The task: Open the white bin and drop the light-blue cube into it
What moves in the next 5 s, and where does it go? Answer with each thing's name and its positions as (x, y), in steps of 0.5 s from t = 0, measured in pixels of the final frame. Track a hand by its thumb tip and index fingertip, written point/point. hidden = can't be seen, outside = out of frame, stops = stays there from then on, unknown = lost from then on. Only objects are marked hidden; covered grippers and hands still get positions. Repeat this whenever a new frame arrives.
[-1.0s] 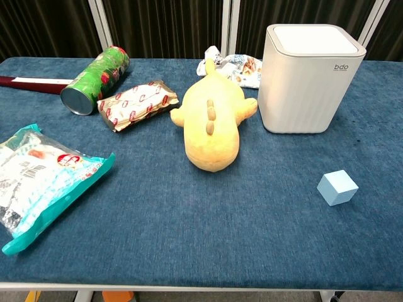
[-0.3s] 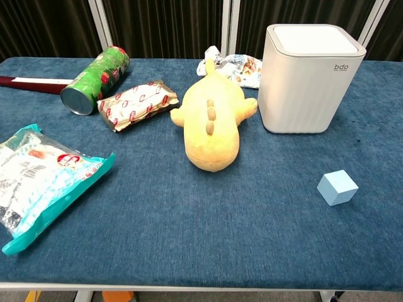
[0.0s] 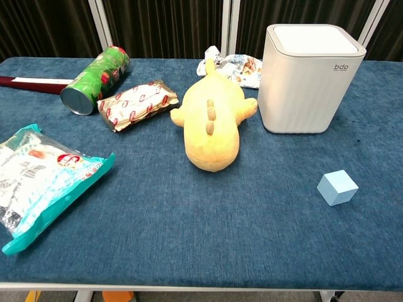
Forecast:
white bin with hinged lid: (307, 78) (307, 78) (306, 77) (307, 78) (306, 69) stops
light-blue cube: (338, 187) (338, 187) (338, 187) (338, 187) (338, 187) (338, 187) (338, 187) (338, 187) (342, 165) (375, 23) (349, 9)
five-fingered robot hand: outside (380, 96)/(357, 23) (337, 96)/(321, 45) (339, 101)/(322, 48) (358, 78)/(347, 16) (380, 164)/(349, 95) (363, 195)/(336, 150) (349, 195)/(338, 174) (354, 172)/(343, 150) outside (361, 13)/(349, 0)

